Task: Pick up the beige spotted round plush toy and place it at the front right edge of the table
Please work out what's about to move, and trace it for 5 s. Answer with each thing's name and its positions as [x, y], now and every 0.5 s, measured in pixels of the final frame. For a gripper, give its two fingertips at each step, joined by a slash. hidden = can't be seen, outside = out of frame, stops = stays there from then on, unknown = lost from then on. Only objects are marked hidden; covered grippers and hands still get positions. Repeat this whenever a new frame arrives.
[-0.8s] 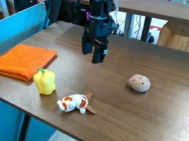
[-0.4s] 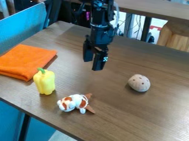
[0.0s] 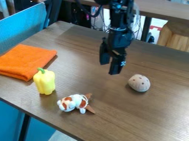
beige spotted round plush toy: [139, 83] [139, 83] [139, 83] [139, 84] [138, 87] [138, 81] [140, 103] [145, 124] [148, 131] [145, 132] [141, 131]
black robot gripper: [105, 64]/[114, 74] [128, 67]/[140, 78] [133, 71]/[144, 82] [135, 77]/[145, 86] [134, 81]/[143, 89] [135, 74]/[141, 82] [138, 94]/[143, 105] [142, 114]/[146, 126] [146, 121]/[150, 134] [140, 108]/[146, 124] [122, 84]/[130, 101]

